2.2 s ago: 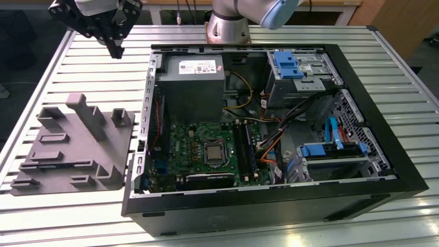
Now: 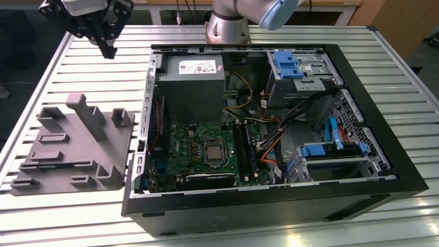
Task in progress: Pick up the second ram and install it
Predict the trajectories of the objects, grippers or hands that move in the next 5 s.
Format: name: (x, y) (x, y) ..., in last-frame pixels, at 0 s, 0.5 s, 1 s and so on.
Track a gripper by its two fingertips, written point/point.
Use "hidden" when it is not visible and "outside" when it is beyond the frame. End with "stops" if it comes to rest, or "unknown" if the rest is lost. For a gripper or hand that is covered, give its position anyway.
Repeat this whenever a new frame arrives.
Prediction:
black robot gripper: (108, 56)/(110, 56) (106, 56)/(109, 56) (104, 56)/(107, 56) (103, 56)/(106, 56) (102, 56)/(105, 56) (100, 56)/(103, 56) (99, 56)/(102, 56) (98, 56)/(101, 56) stops

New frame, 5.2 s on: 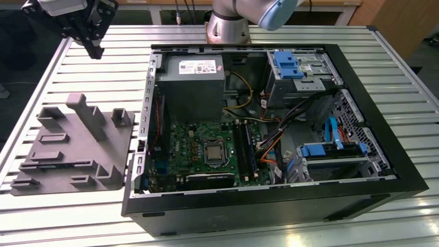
black robot gripper: (95, 56)/(97, 56) (94, 56)/(97, 56) (94, 57)/(96, 57) (93, 57)/(96, 57) (93, 57)/(95, 57) (90, 58)/(93, 58) (88, 59)/(91, 59) (87, 59)/(90, 59) stops

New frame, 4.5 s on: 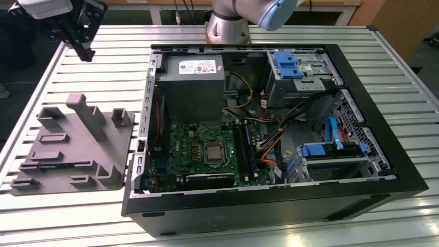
black robot gripper: (86, 59)/(89, 59) (85, 59)/(87, 59) (84, 60)/(86, 60) (82, 60)/(85, 60) (81, 60)/(83, 60) (80, 60)/(83, 60) (78, 60)/(81, 60) (77, 60)/(80, 60) (76, 60)/(79, 60) stops

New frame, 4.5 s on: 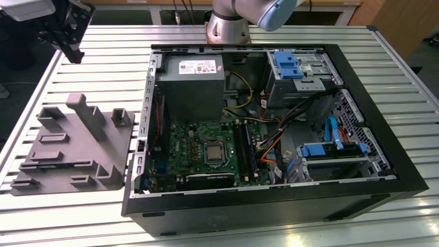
black robot gripper: (75, 60)/(78, 60) (74, 61)/(76, 61) (72, 61)/(75, 61) (71, 61)/(74, 61) (70, 61)/(73, 61) (69, 61)/(72, 61) (68, 61)/(71, 61) (67, 61)/(70, 61) (66, 61)/(68, 61) stops

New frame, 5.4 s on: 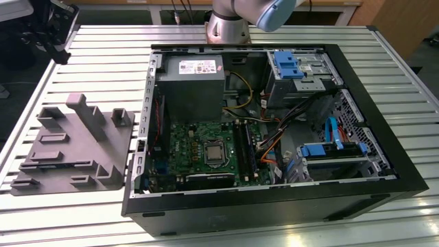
black robot gripper: (61, 62)/(64, 62) (60, 62)/(63, 62) (59, 62)/(62, 62) (57, 62)/(60, 62) (56, 62)/(58, 62) (54, 63)/(57, 63) (53, 63)/(56, 63) (52, 63)/(55, 63) (51, 63)/(53, 63) stops

